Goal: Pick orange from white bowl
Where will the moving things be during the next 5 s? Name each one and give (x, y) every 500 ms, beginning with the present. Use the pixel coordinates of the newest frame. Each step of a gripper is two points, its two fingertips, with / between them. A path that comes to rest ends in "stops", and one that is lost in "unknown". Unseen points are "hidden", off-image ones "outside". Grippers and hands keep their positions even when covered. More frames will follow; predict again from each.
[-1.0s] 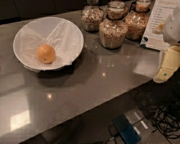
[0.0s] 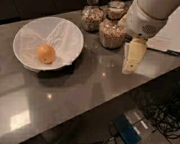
robot gripper: (126, 72)/(118, 25) (113, 67)/(107, 21) (101, 62)/(95, 17) (92, 59)/(86, 14) (90, 59)/(85, 15) (76, 54)/(71, 11) (62, 49)/(54, 8) (58, 52)/(50, 14) (54, 56)/(48, 22) (52, 60)/(48, 32) (52, 63)/(47, 35)

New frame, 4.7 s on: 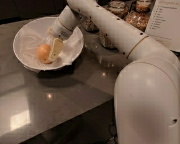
orange: (46, 54) (46, 54) (46, 54) (46, 54) (46, 54) (46, 54) (46, 54) (46, 53) (46, 53) (46, 53) (44, 49)
robot gripper: (51, 60)/(47, 33) (52, 64)/(48, 36) (51, 66)/(47, 39) (50, 66)/(46, 41) (50, 66)/(46, 41) (48, 65)/(44, 41) (46, 64)/(42, 43) (44, 63)/(42, 45) (44, 62)/(42, 45) (44, 62)/(42, 45) (43, 59)/(39, 41)

